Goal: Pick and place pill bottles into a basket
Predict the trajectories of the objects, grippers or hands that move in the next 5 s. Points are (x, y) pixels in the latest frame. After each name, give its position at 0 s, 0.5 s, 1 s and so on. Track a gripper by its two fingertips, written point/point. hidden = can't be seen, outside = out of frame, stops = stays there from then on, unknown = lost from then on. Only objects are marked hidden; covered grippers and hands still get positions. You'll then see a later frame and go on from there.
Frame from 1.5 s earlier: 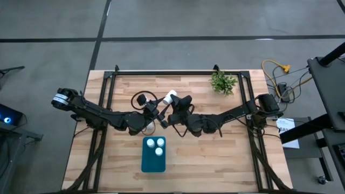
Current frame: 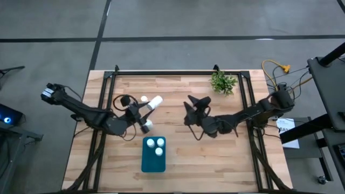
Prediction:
white pill bottle: (155, 102) (151, 121) (147, 141) (148, 150) hidden hidden hidden hidden (148, 150) stops
robot's left gripper: (150, 102)/(154, 107) (151, 120)/(152, 126) (146, 140)/(145, 145) (148, 146)/(148, 152) (145, 150)/(145, 155) (146, 148)/(146, 154) (147, 147)/(147, 152) (147, 146)/(147, 153) (148, 141)/(148, 150) (148, 126)/(148, 134) (148, 122)/(147, 129)

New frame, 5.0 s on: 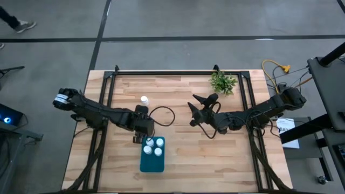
white pill bottle: hidden hidden hidden hidden hidden (152, 129) (151, 135) (148, 145) hidden hidden hidden
robot's left gripper: (148, 122)/(147, 129) (149, 118)/(148, 126) (149, 119)/(148, 126) (150, 120)/(149, 127) (149, 120)/(149, 125) (151, 121)/(150, 126) (153, 128)/(152, 134) (151, 139)/(149, 144) (151, 150)/(149, 155) (153, 156)/(150, 161) (151, 158)/(148, 164)

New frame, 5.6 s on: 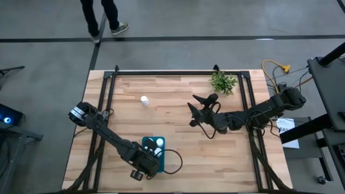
white pill bottle: (144, 101) (144, 101) (144, 101) (144, 101) (144, 101) (146, 101) (151, 101) (156, 101) (165, 99) (173, 96) (180, 92)
robot's left gripper: (151, 160)/(148, 166) (151, 159)/(147, 167) (152, 158)/(148, 167) (153, 135)/(151, 145) (146, 105)/(145, 115) (143, 93)/(144, 102) (145, 95)/(146, 103) (145, 96)/(147, 103) (154, 92)/(156, 99) (159, 94)/(158, 104) (160, 112)/(157, 122)
robot's right gripper: (188, 102)/(193, 96) (188, 102)/(193, 96) (188, 102)/(193, 96) (188, 103)/(193, 96) (188, 103)/(193, 96) (187, 103)/(191, 96) (187, 104)/(191, 97) (187, 104)/(191, 97) (184, 102)/(188, 95) (183, 90)/(186, 84) (183, 88)/(186, 84)

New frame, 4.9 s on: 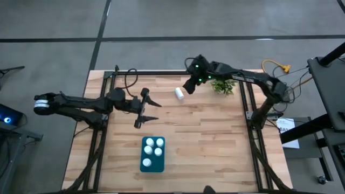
white pill bottle: (179, 93) (186, 88) (193, 84) (195, 84) (190, 86) (182, 97) (174, 108) (167, 119) (167, 119) (167, 119) (163, 122)
robot's left gripper: (161, 106)/(159, 117) (155, 120)/(152, 130) (145, 114)/(143, 124) (143, 113)/(141, 123) (143, 112)/(142, 123) (144, 112)/(144, 122) (150, 112)/(150, 122) (161, 114)/(160, 124) (166, 115)/(165, 125) stops
robot's right gripper: (183, 87)/(187, 83) (187, 91)/(191, 87) (190, 88)/(195, 84) (196, 91)/(200, 88) (191, 93)/(193, 89) (175, 108)/(175, 104) (168, 121)/(167, 116) (168, 122)/(167, 117) (168, 123)/(167, 117) (168, 123)/(167, 118) (169, 124)/(167, 115)

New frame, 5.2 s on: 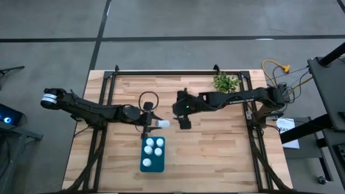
white pill bottle: (162, 123) (158, 135) (156, 144) (154, 152) (152, 158) (155, 162) hidden hidden hidden hidden hidden
robot's left gripper: (163, 119)/(162, 125) (159, 132)/(156, 138) (157, 142)/(154, 148) (155, 148)/(152, 154) (153, 155)/(150, 161) (157, 160)/(153, 165) (158, 162)/(154, 167) (159, 163)/(155, 168) (160, 163)/(157, 168) (161, 161)/(157, 167) (163, 161)/(157, 169)
robot's right gripper: (173, 118)/(172, 108) (184, 110)/(185, 101) (194, 118)/(192, 108) (211, 115)/(210, 106) stops

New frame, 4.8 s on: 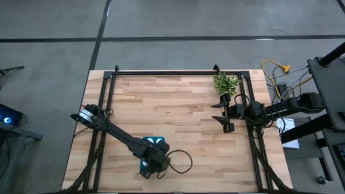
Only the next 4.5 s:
robot's left gripper: (162, 160)/(157, 168) (164, 159)/(159, 167) (162, 143)/(158, 153) (154, 135)/(150, 145) (145, 128)/(141, 139) (136, 115)/(136, 121) (133, 111)/(132, 116) (129, 111)/(129, 116) (134, 116)/(133, 121) (134, 116)/(133, 121)
robot's right gripper: (212, 116)/(211, 107) (213, 114)/(212, 107) (220, 110)/(220, 110) (226, 110)/(226, 110) (225, 109)/(225, 109) (225, 109)/(225, 109) (225, 108)/(225, 108) (225, 107)/(225, 107) (220, 110)/(220, 110) (220, 109)/(220, 109)

